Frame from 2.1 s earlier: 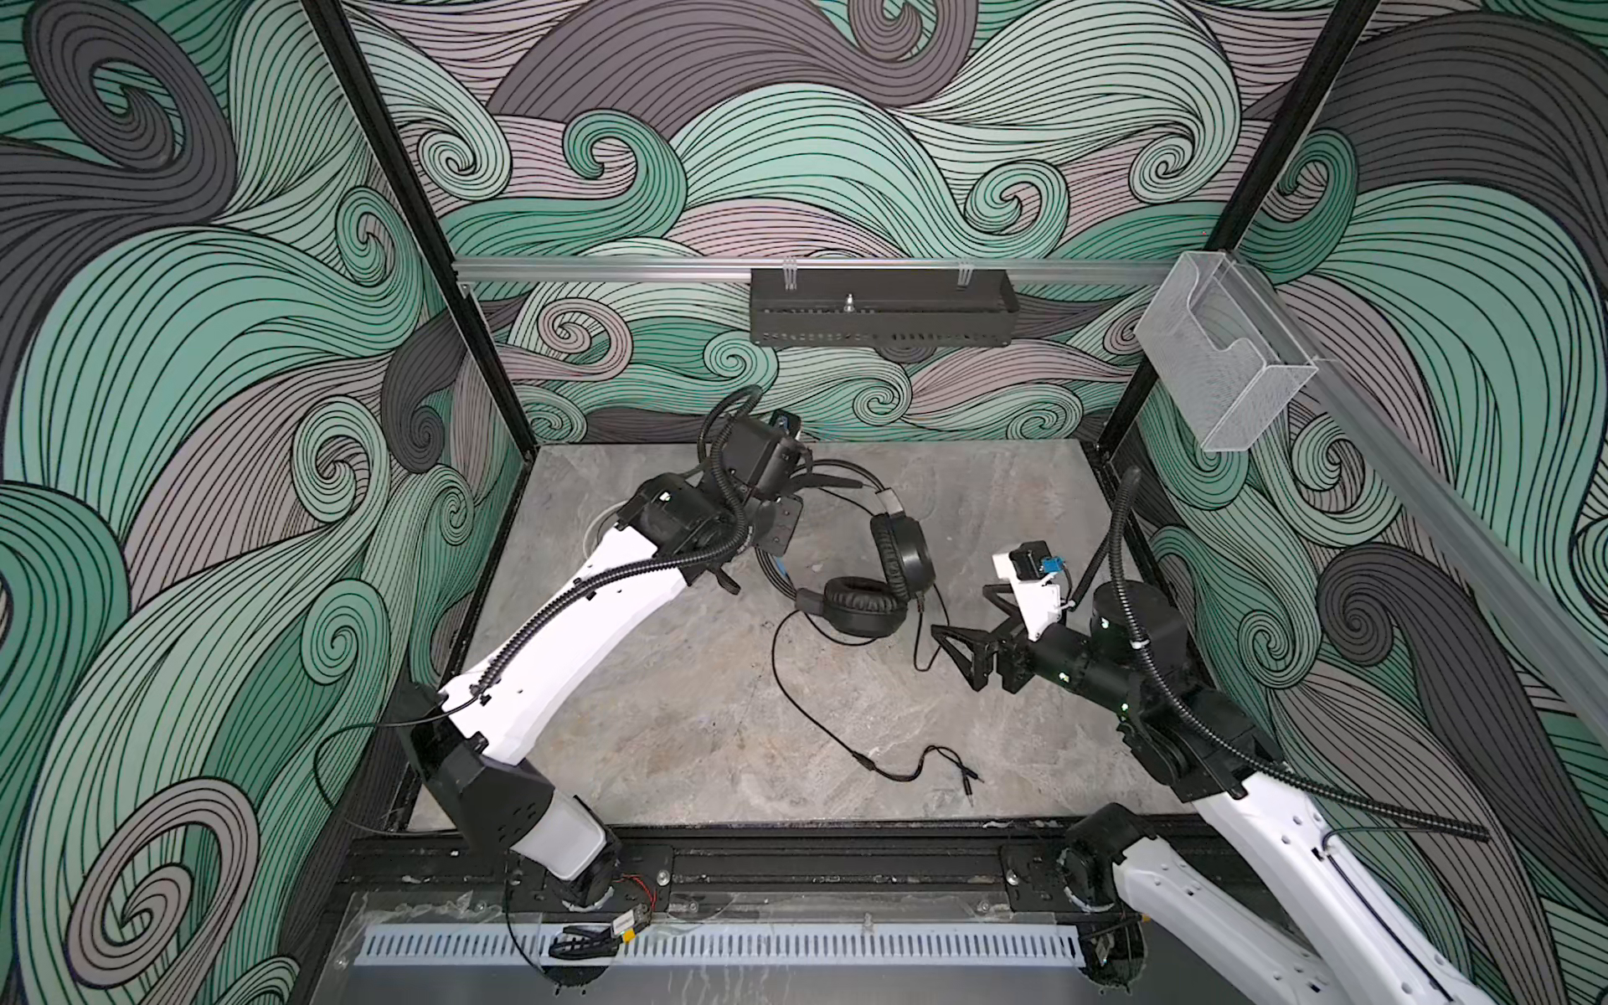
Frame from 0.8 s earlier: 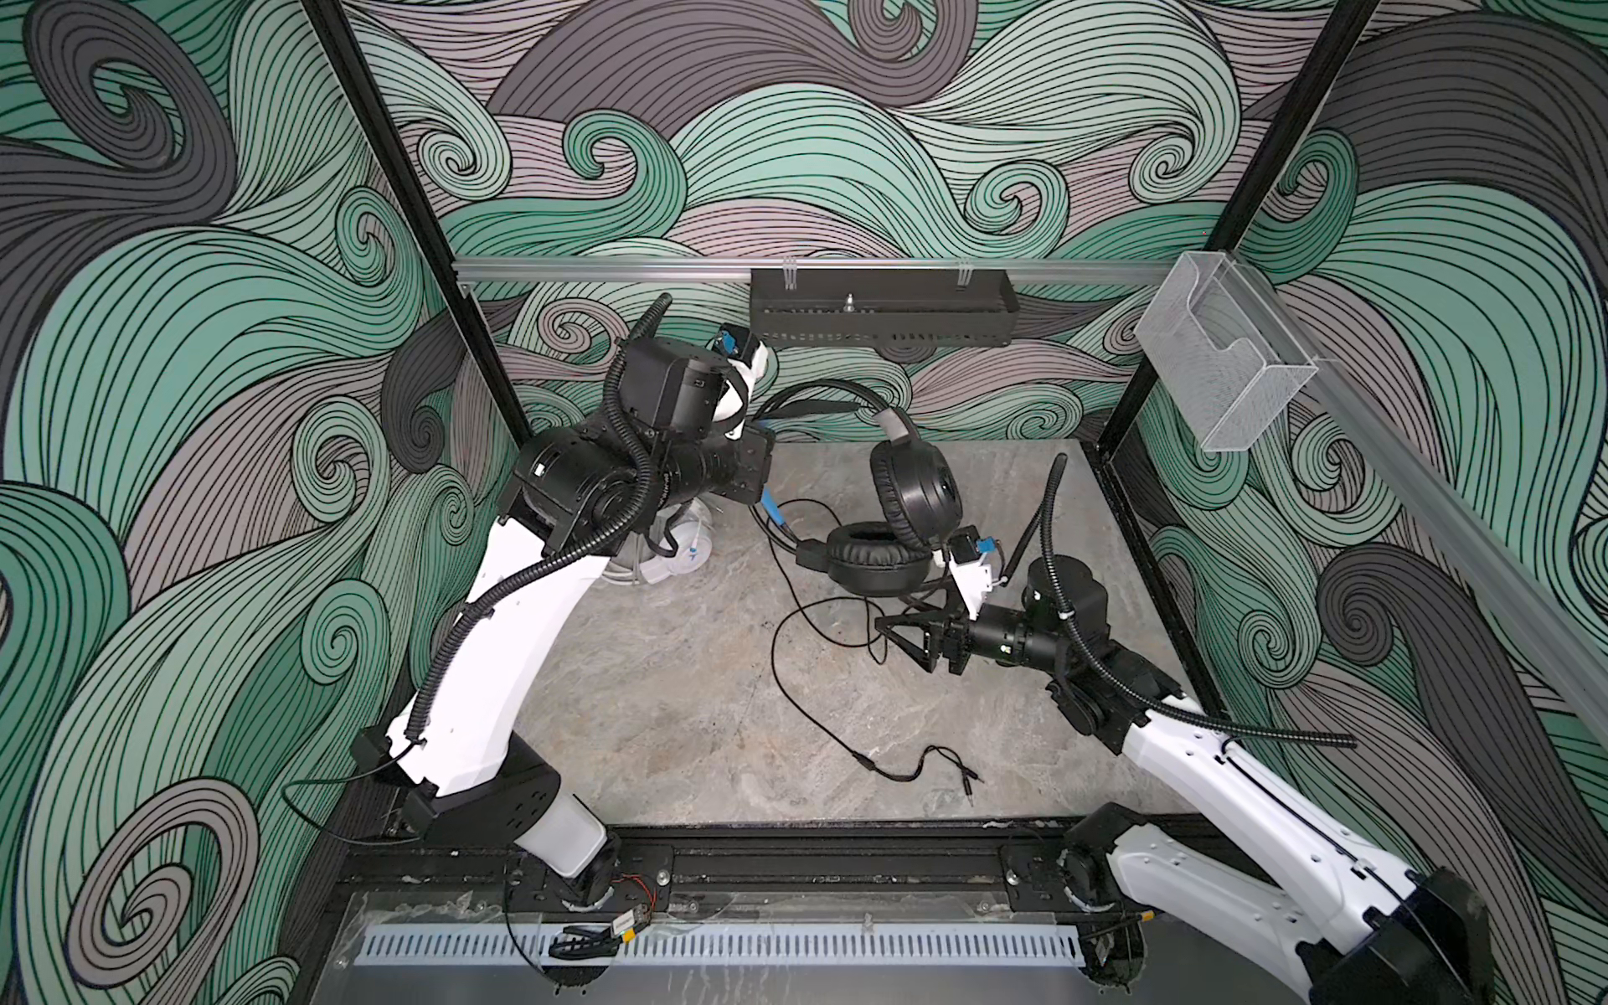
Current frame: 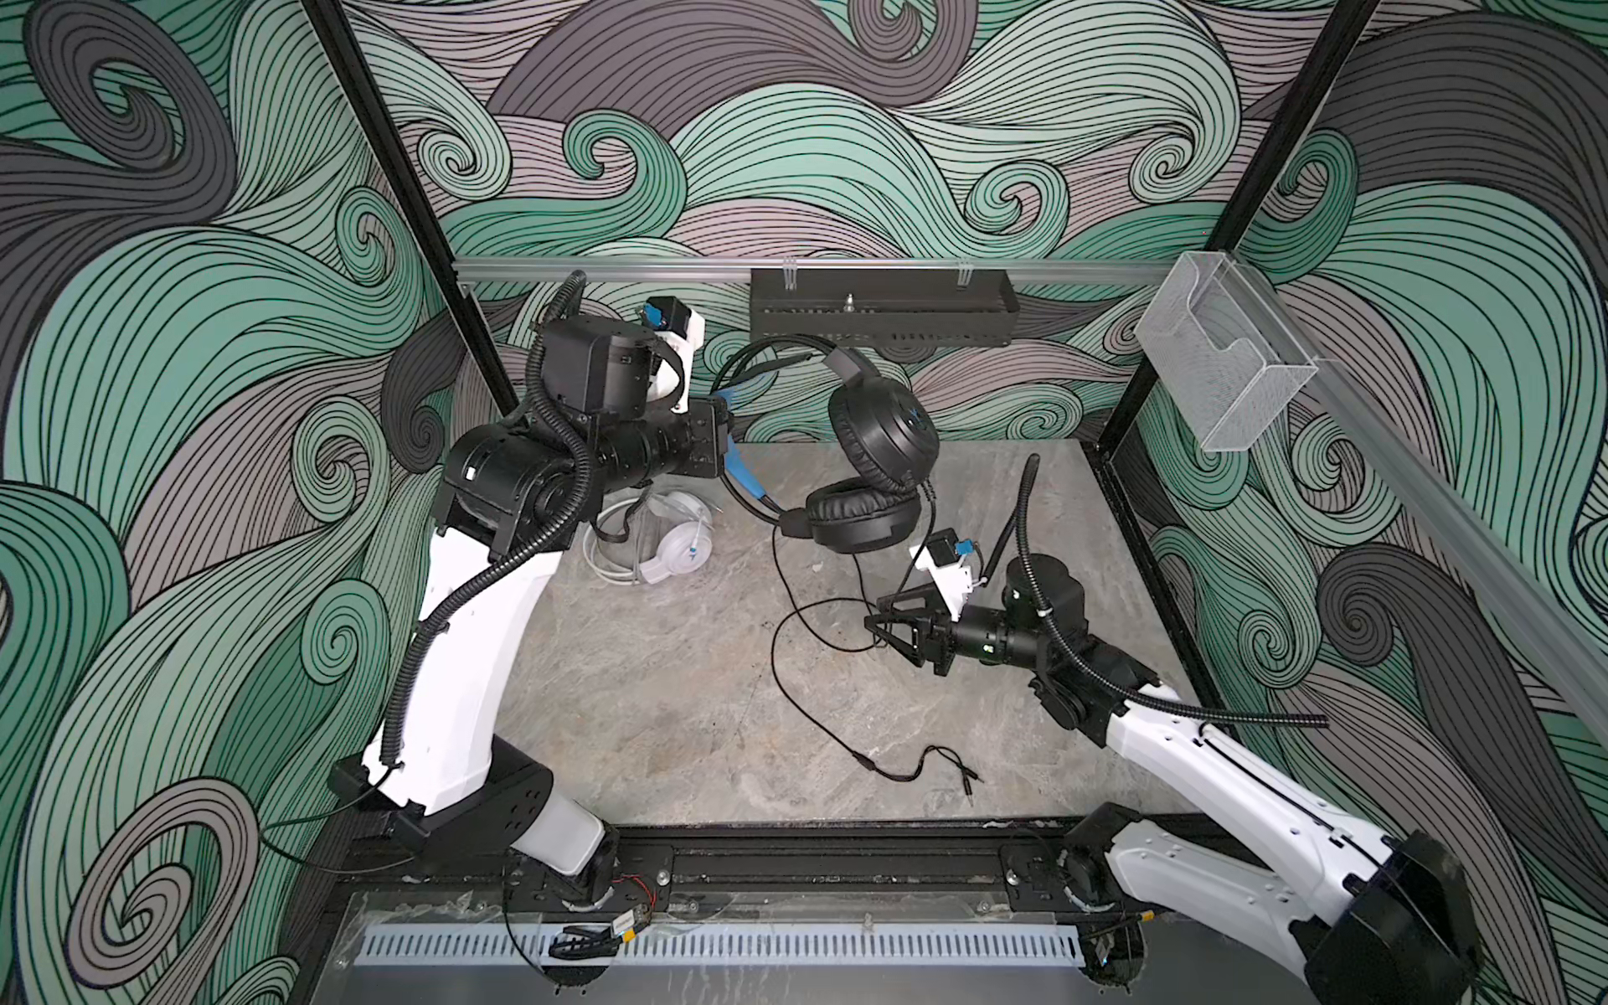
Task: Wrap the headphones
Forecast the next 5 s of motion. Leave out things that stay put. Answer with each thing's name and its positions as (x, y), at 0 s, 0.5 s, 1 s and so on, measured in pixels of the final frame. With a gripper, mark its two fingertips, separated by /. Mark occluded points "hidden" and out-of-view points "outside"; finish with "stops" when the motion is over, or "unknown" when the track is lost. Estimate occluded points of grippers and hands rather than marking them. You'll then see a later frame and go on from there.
black and blue wired headphones: (839, 455) (822, 437) (802, 421) (769, 439) (778, 515) (818, 593) (854, 644) (870, 646) (885, 637) (901, 605) (910, 576)
robot's left gripper: (728, 420)/(729, 421) (708, 414)/(709, 414) (696, 410)/(697, 410) (660, 431)/(661, 431) (674, 503)/(674, 503) (749, 547)/(749, 547) (780, 560)/(781, 560) (800, 558)/(800, 559) (806, 556)/(806, 556) (816, 512)/(816, 512) (822, 491)/(822, 491)
robot's right gripper: (865, 622)/(876, 605) (851, 621)/(861, 606) (839, 607)/(844, 600) (912, 589)/(913, 588) (975, 518)/(976, 516) (888, 519)/(888, 517) (898, 500)/(899, 498) (919, 511)/(929, 494) (924, 531)/(952, 493) (899, 521)/(929, 486) (860, 495)/(887, 467)

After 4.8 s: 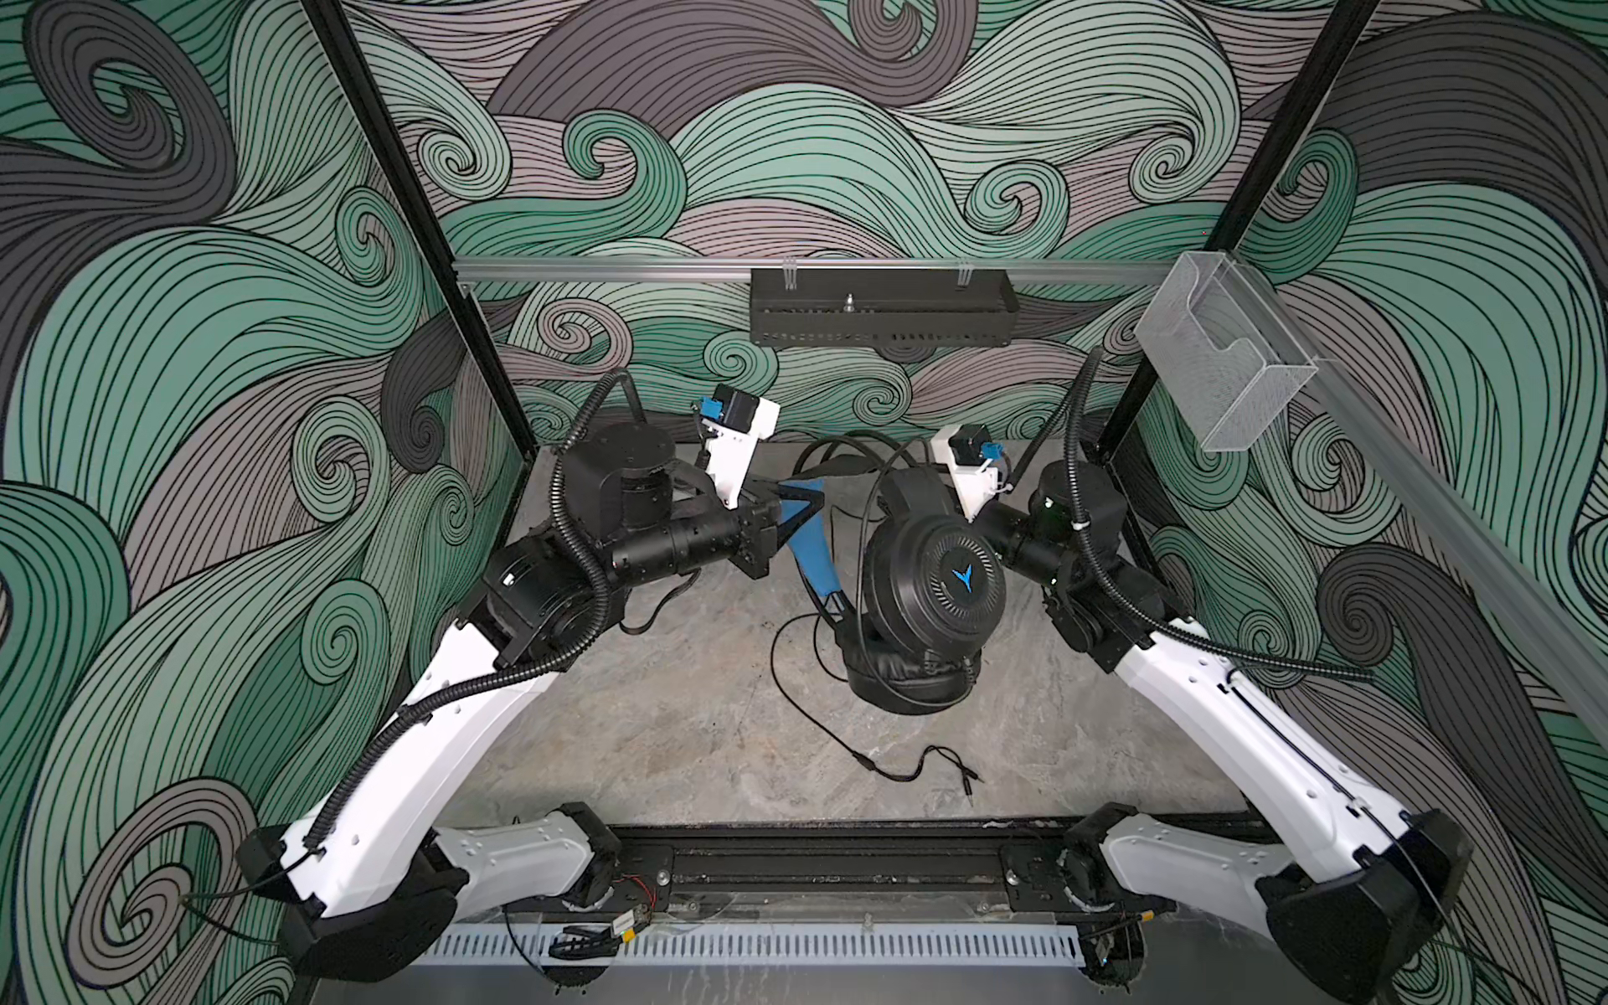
black and blue wired headphones: (907, 585) (914, 563) (921, 544) (922, 530) (922, 518) (920, 510) (914, 508) (900, 487) (884, 412) (877, 410) (869, 438)
robot's left gripper: (820, 499)/(821, 500) (826, 480)/(827, 480) (829, 472)/(830, 472) (824, 464)/(824, 464) (823, 466)/(824, 466) (822, 464)/(822, 464) (818, 467)/(819, 467) (793, 454)/(794, 454) (775, 420)/(776, 420) (772, 426)/(772, 425) (765, 449)/(766, 448)
robot's right gripper: (879, 499)/(908, 470) (842, 491)/(865, 465) (831, 493)/(849, 473) (819, 506)/(831, 493) (805, 515)/(815, 506) (795, 518)/(805, 509) (790, 520)/(796, 514) (811, 539)/(812, 539) (845, 598)/(845, 597) (856, 652)/(857, 651) (847, 634)/(847, 633)

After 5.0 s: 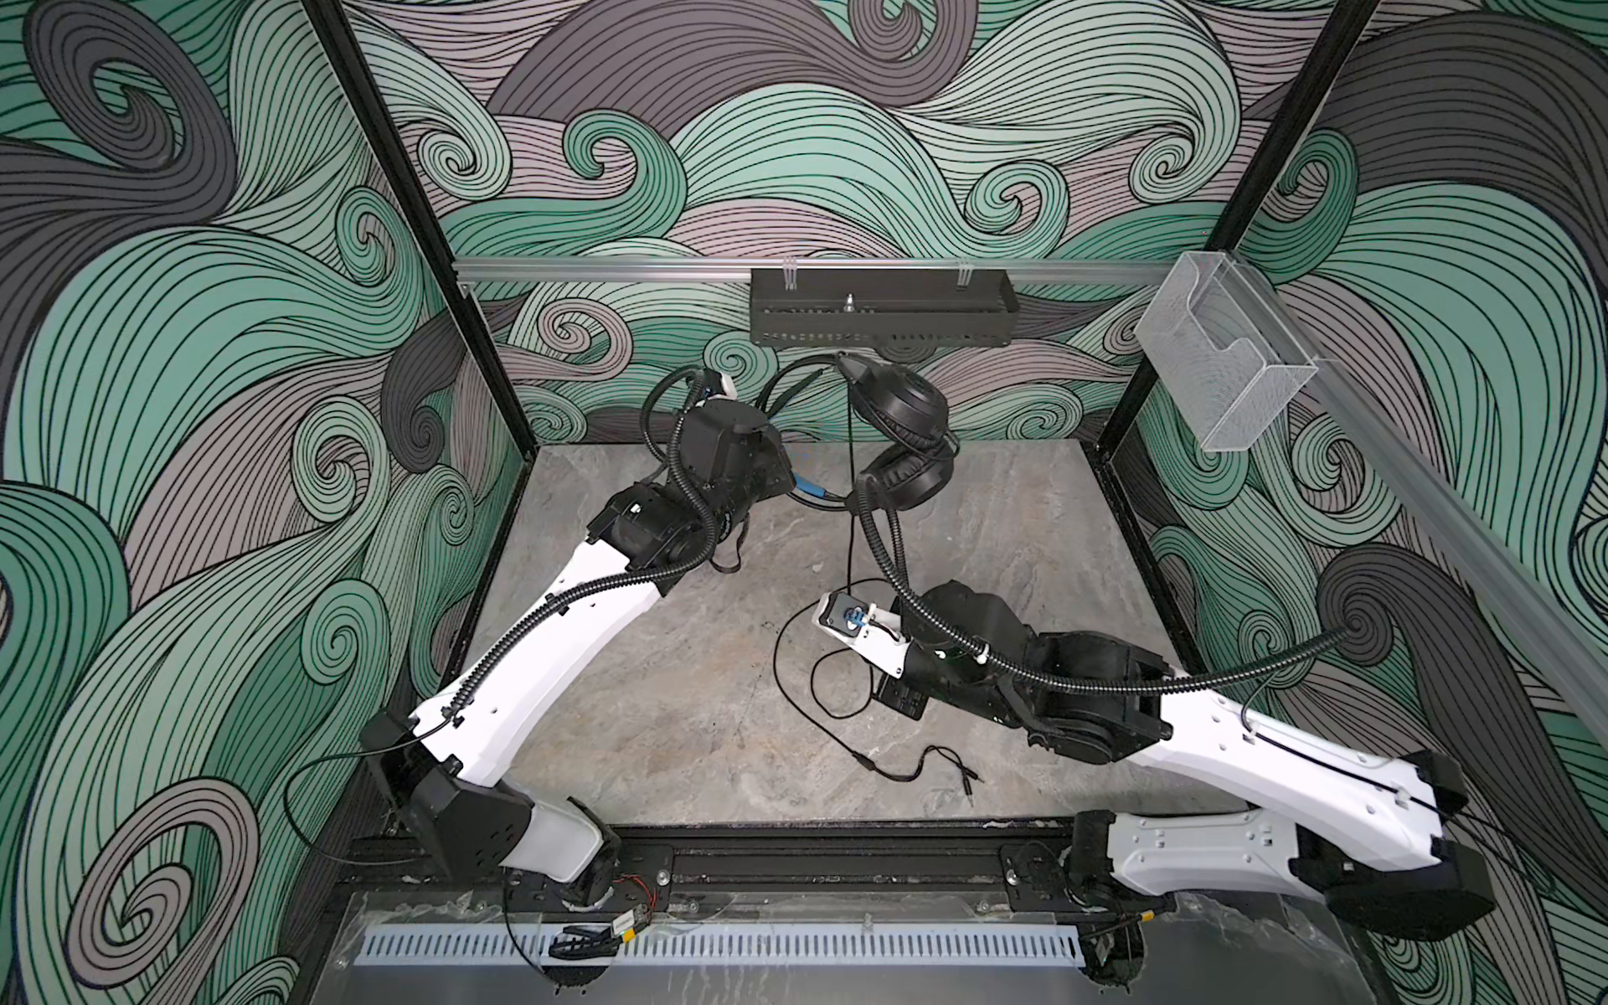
black and blue wired headphones: (869, 435) (863, 477) (867, 508) (869, 519) (862, 555) (857, 567) (861, 568) (858, 602) (837, 658) (842, 652) (849, 646)
robot's left gripper: (767, 446)/(767, 446) (764, 467)/(765, 467) (769, 492)/(769, 492) (774, 507)/(775, 507) (757, 504)/(758, 504) (762, 501)/(763, 501) (759, 498)/(760, 499) (775, 523)/(775, 523) (771, 563)/(772, 563) (776, 551)/(776, 552) (773, 539)/(773, 540)
robot's right gripper: (847, 637)/(848, 636) (844, 594)/(845, 593) (824, 592)/(824, 590) (816, 603)/(817, 601) (871, 577)/(871, 575) (887, 548)/(887, 547) (894, 529)/(894, 528) (896, 519)/(897, 514) (950, 490)/(952, 485) (959, 573)/(999, 530) (908, 617)/(940, 569)

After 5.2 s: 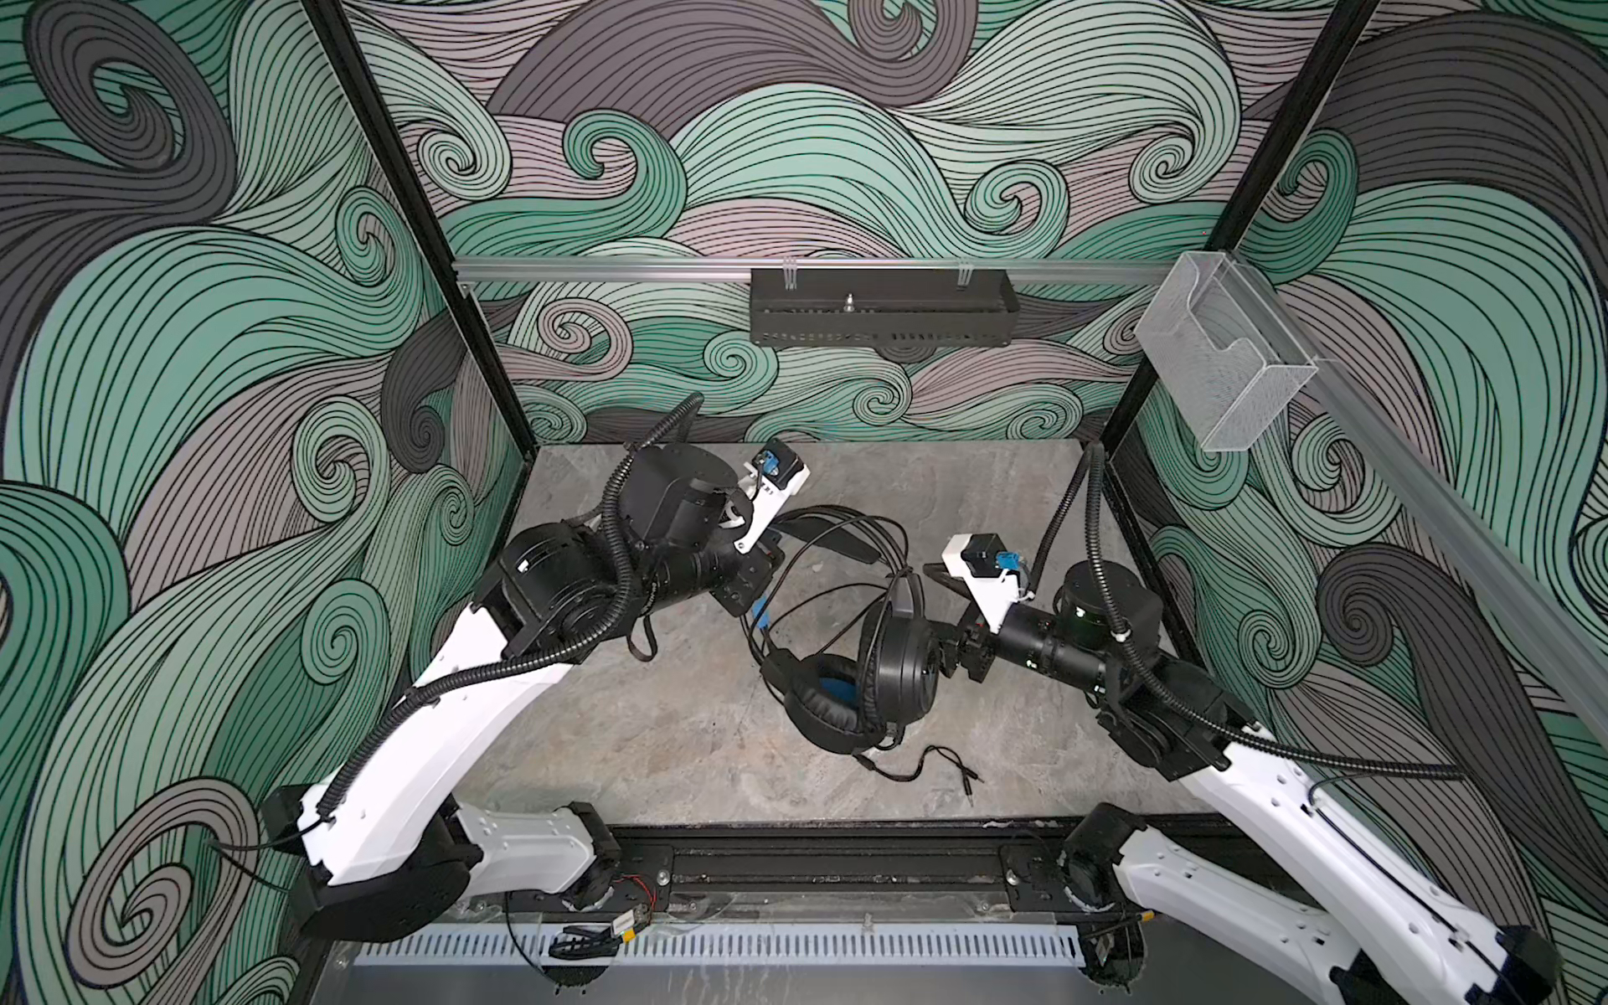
black and blue wired headphones: (852, 643) (854, 641) (854, 641) (852, 638) (856, 628) (885, 585) (920, 535) (957, 462) (972, 437) (965, 411) (959, 385)
robot's left gripper: (775, 538)/(776, 538) (776, 538)/(776, 538) (773, 538)/(774, 539) (769, 542)/(770, 543) (768, 535)/(769, 536) (782, 518)/(783, 519) (805, 443)/(806, 443) (827, 391)/(828, 391) (842, 373)/(843, 373) (842, 373)/(843, 373) (830, 355)/(831, 355)
robot's right gripper: (893, 616)/(922, 571) (892, 560)/(896, 555) (948, 517)/(949, 517) (1005, 489)/(1006, 488) (1009, 489)/(1010, 489) (961, 488)/(967, 486) (905, 470)/(915, 465) (873, 479)/(881, 474) (843, 494)/(854, 486) (830, 502)/(844, 493) (828, 532)/(832, 528)

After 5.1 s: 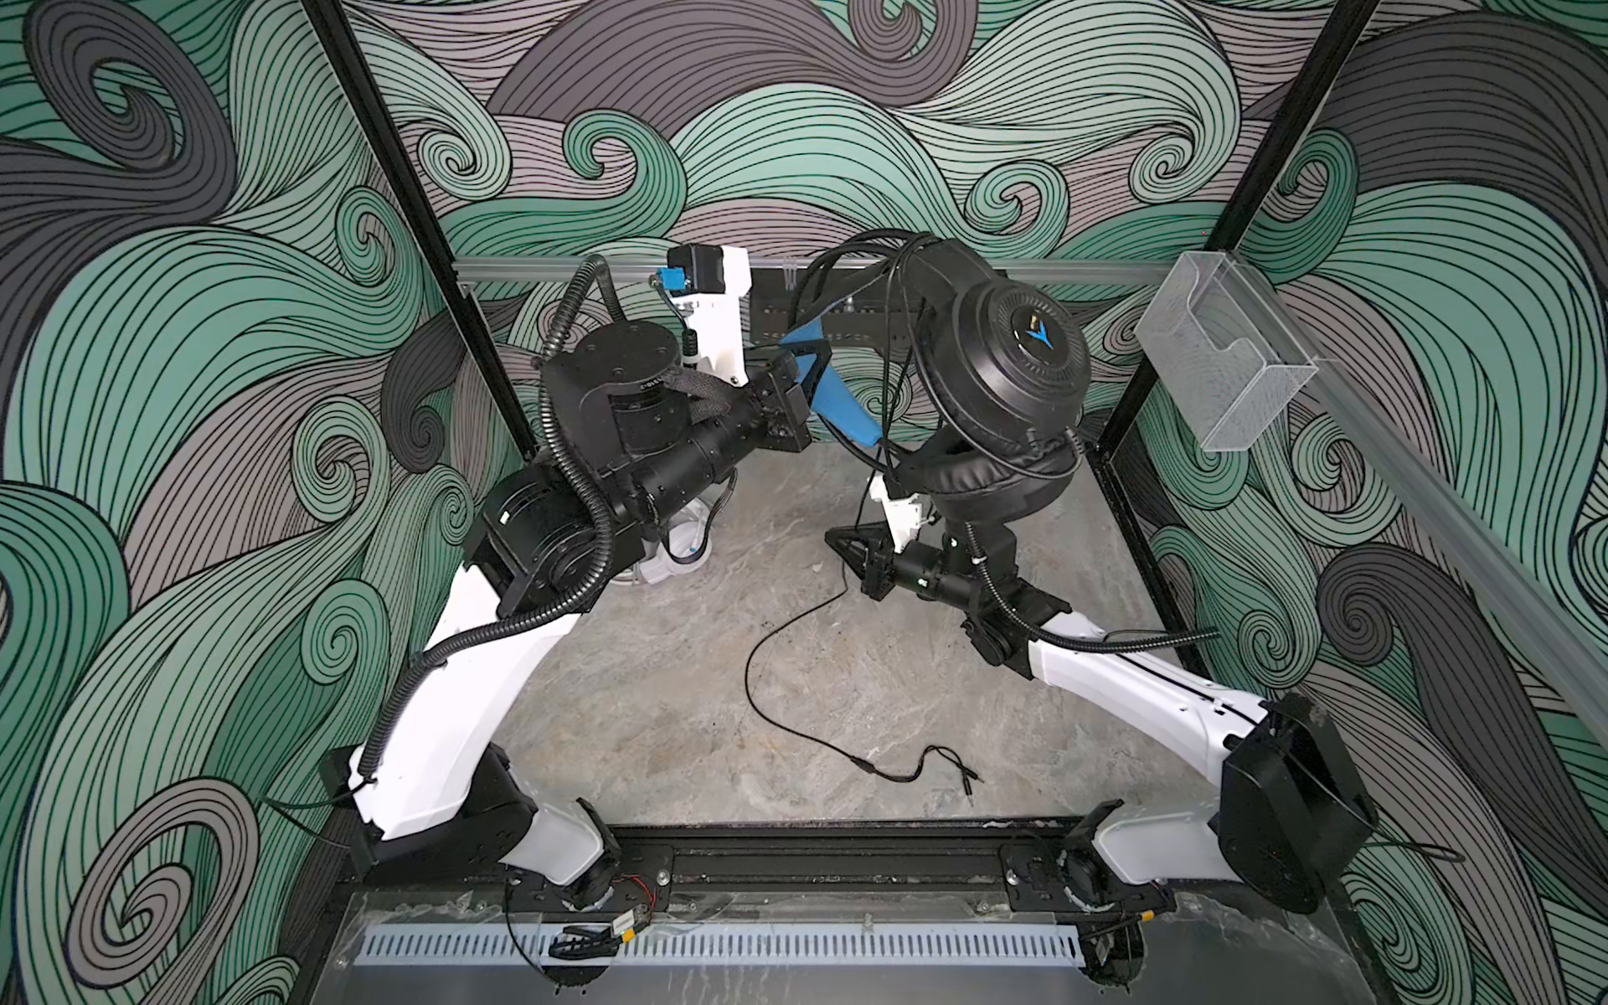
black and blue wired headphones: (957, 379) (912, 345) (867, 312) (851, 418) (834, 525) (836, 588) (851, 597) (872, 569) (907, 515) (924, 434) (898, 352)
robot's left gripper: (821, 347)/(822, 347) (753, 329)/(754, 329) (751, 339)/(751, 339) (754, 387)/(755, 387) (760, 452)/(760, 453) (776, 499)/(776, 499) (775, 508)/(776, 509) (780, 471)/(781, 472) (794, 418)/(795, 418) (788, 359)/(788, 359) (744, 323)/(745, 323)
robot's right gripper: (827, 536)/(829, 534) (846, 575)/(846, 574) (837, 621)/(838, 620) (851, 590)/(852, 588) (902, 567)/(902, 566) (924, 539)/(924, 538) (938, 528)/(939, 526) (919, 496)/(928, 486) (919, 468)/(929, 460) (902, 496)/(906, 493) (899, 521)/(899, 520)

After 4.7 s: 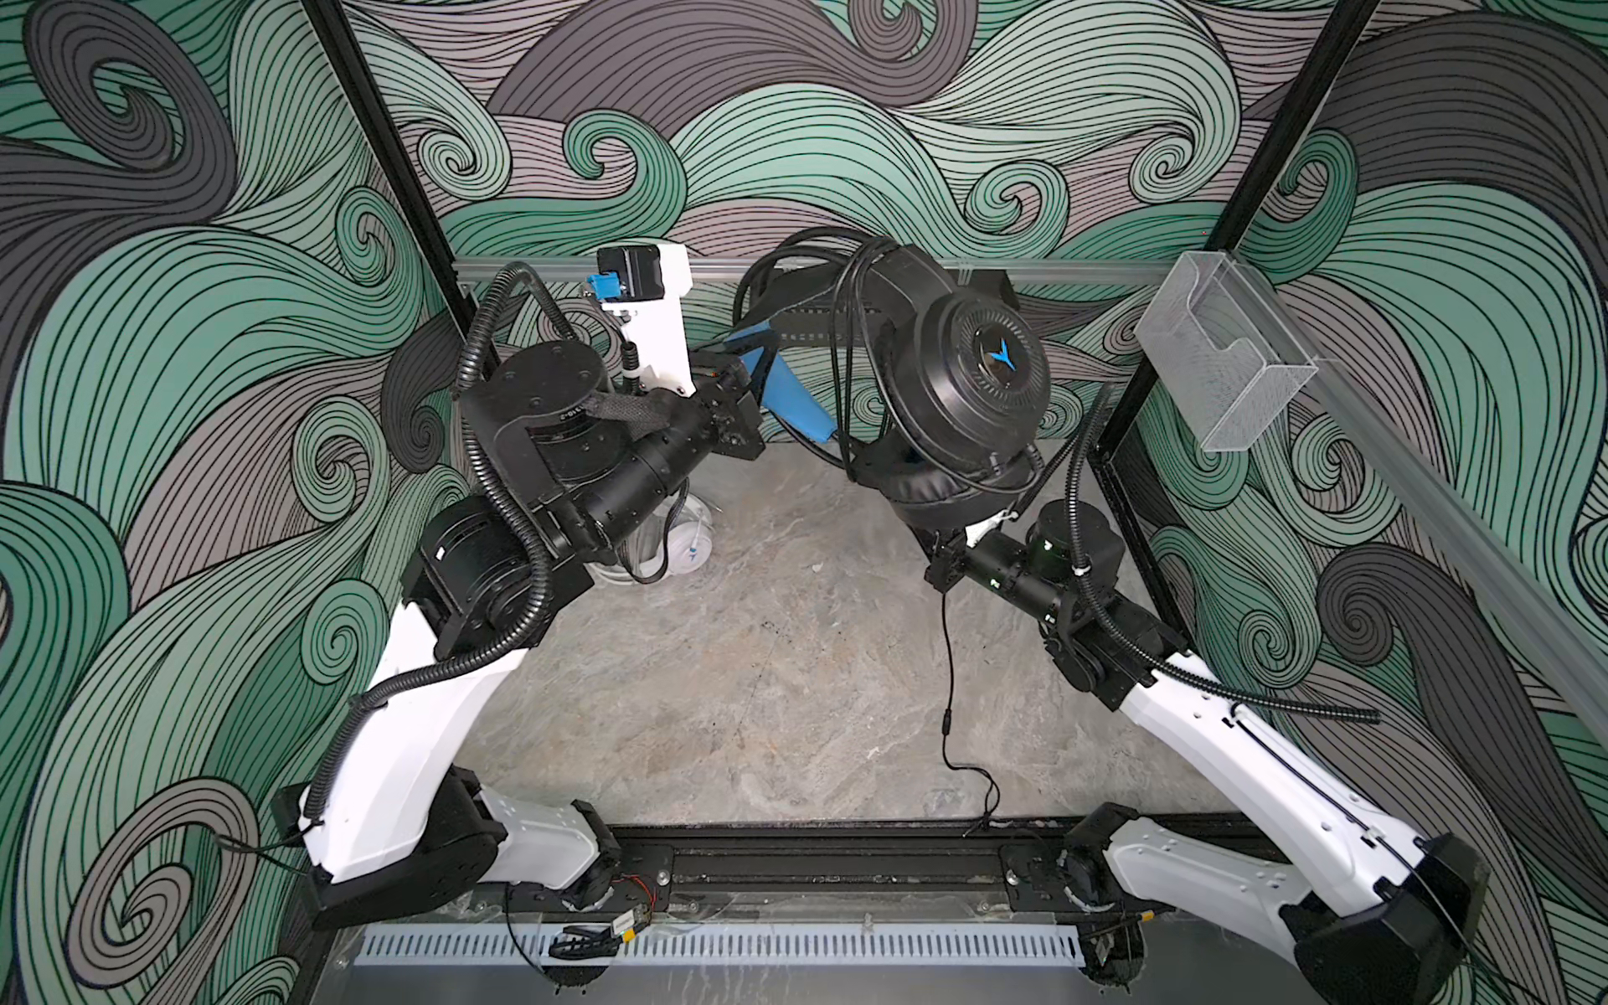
black and blue wired headphones: (914, 384) (887, 330) (859, 276) (843, 301) (831, 309) (822, 312) (824, 326) (838, 379) (842, 500) (835, 591) (840, 618)
robot's left gripper: (770, 337)/(771, 337) (726, 324)/(726, 324) (738, 318)/(739, 318) (745, 353)/(745, 353) (745, 367)/(745, 367) (749, 371)/(749, 370) (730, 378)/(730, 377) (735, 389)/(736, 389) (761, 457)/(762, 457) (754, 508)/(754, 509) (765, 533)/(766, 533)
robot's right gripper: (898, 505)/(900, 504) (899, 533)/(900, 532) (874, 565)/(874, 564) (872, 574)/(873, 574) (888, 571)/(889, 570) (907, 568)/(907, 568) (898, 594)/(899, 593) (880, 597)/(880, 596) (883, 529)/(883, 528) (895, 505)/(895, 504) (911, 506)/(912, 505)

